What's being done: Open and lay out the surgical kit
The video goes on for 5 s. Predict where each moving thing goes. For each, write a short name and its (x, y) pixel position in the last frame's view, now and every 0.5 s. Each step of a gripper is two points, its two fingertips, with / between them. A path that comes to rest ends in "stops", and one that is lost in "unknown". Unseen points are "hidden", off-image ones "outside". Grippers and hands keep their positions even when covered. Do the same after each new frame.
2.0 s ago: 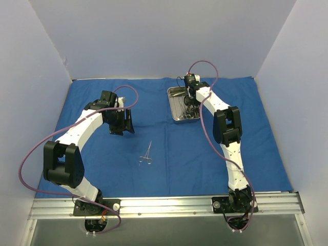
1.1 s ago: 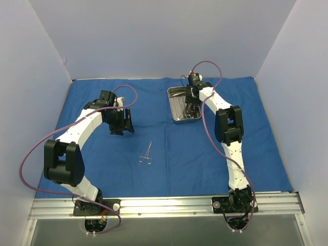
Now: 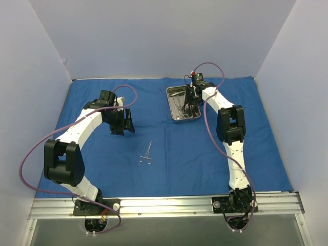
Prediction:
left gripper: (135, 132)/(124, 135) (134, 132)/(124, 135) (134, 132)/(124, 135) (135, 131)/(125, 134) (137, 129)/(127, 133) (139, 127)/(129, 131) (140, 126)/(130, 130) stops
right gripper: (184, 106)/(189, 107) (180, 107)/(188, 108) (175, 107)/(186, 108) (178, 107)/(186, 108) (182, 106)/(186, 106) (182, 106)/(187, 108) (181, 106)/(189, 108) (184, 104)/(192, 106) (186, 104)/(191, 105) (188, 103)/(192, 104) (189, 101)/(193, 103)

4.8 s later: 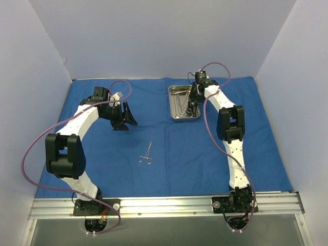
left gripper: (137, 125)/(129, 130) (139, 123)/(130, 128) (139, 123)/(130, 128) (139, 123)/(130, 129) (139, 123)/(130, 129) (141, 121)/(133, 126) (142, 121)/(135, 126) (142, 123)/(134, 129) (142, 125)/(134, 131) stops
right gripper: (190, 101)/(193, 103) (188, 101)/(193, 104) (186, 107)/(193, 108) (185, 104)/(192, 106) (187, 104)/(191, 105) (187, 104)/(190, 105) (181, 100)/(188, 102) (175, 100)/(183, 101) (174, 102)/(181, 102) (174, 103)/(180, 104) (175, 105)/(179, 105)

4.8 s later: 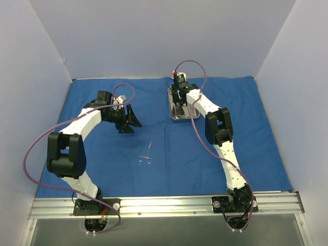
left gripper: (142, 127)/(134, 132) (142, 127)/(134, 133) (141, 127)/(134, 132) (142, 127)/(134, 132) (142, 126)/(134, 132) (142, 126)/(135, 132) (142, 126)/(135, 132) (146, 124)/(139, 129) (153, 120)/(145, 124) stops
right gripper: (175, 104)/(180, 105) (178, 104)/(182, 105) (184, 103)/(188, 104) (182, 104)/(190, 105) (179, 105)/(189, 106) (180, 105)/(187, 105) (182, 104)/(186, 105) (183, 103)/(187, 104) (184, 102)/(191, 104) (183, 102)/(192, 104) (189, 97)/(200, 98)

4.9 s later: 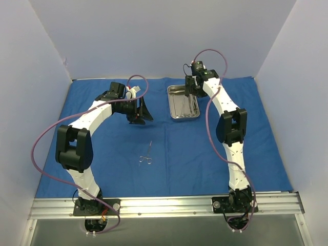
steel instrument tray: (183, 102) (183, 102) (183, 102) (183, 101) (185, 101) (189, 107) (188, 115) stops
steel surgical scissors: (190, 106) (190, 106) (190, 106) (190, 105) (191, 105) (195, 110) (195, 118) stops
ring-handled steel clamp: (183, 108) (183, 108) (183, 108) (182, 107) (181, 107) (184, 113) (184, 121) stops
left gripper: (153, 120)/(145, 124) (150, 118)/(142, 122) (149, 119)/(141, 123) (148, 117)/(140, 122) (148, 117)/(140, 122) (148, 117)/(140, 122) (147, 117)/(139, 122) (145, 119)/(137, 124) (144, 124)/(136, 129) stops
right gripper: (187, 96)/(198, 97) (194, 98)/(204, 100) (192, 101)/(200, 103) (194, 102)/(198, 103) (197, 103)/(200, 103) (201, 107)/(204, 108) (201, 114)/(203, 114) (195, 99)/(205, 101) (185, 114)/(193, 116) (188, 117)/(197, 120) (189, 119)/(197, 121)

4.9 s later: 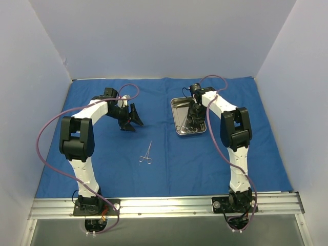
steel surgical scissors: (195, 119) (193, 118) (190, 117) (179, 116) (169, 113) (165, 112) (146, 128) (137, 139) (135, 145) (134, 150) (134, 151)
left gripper: (143, 125)/(135, 131) (143, 126)/(135, 132) (145, 124)/(137, 130) (156, 118)/(150, 123) (161, 117)/(157, 121) (162, 119)/(161, 120) (144, 134)/(143, 135) (135, 145)/(134, 146) (134, 151)/(133, 152) (133, 154)/(131, 155) (131, 139)/(125, 141)
right gripper: (189, 119)/(197, 122) (191, 117)/(195, 118) (189, 115)/(191, 115) (177, 113)/(179, 114) (167, 111)/(169, 112) (162, 110)/(165, 111) (175, 103)/(184, 106) (180, 100)/(192, 105) (179, 102)/(191, 107) (178, 104)/(190, 108) (180, 105)/(192, 109)

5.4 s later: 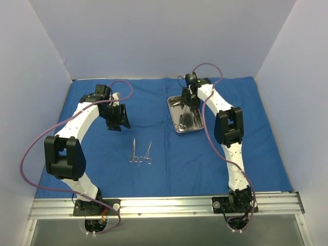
left gripper: (130, 128)/(121, 131) (133, 126)/(124, 129) (135, 124)/(127, 127) (142, 118)/(133, 121) (158, 113)/(150, 117) (165, 109)/(158, 113) (168, 107)/(161, 110) (162, 109)/(155, 111) (159, 109)/(153, 111) (168, 108)/(161, 110) (174, 107)/(168, 108)
right gripper: (182, 107)/(193, 110) (182, 108)/(189, 110) (182, 108)/(187, 109) (184, 108)/(186, 109) (187, 105)/(190, 106) (186, 102)/(191, 104) (184, 102)/(191, 103) (179, 105)/(188, 107) (177, 108)/(186, 110) (182, 109)/(190, 110) (185, 110)/(193, 110)

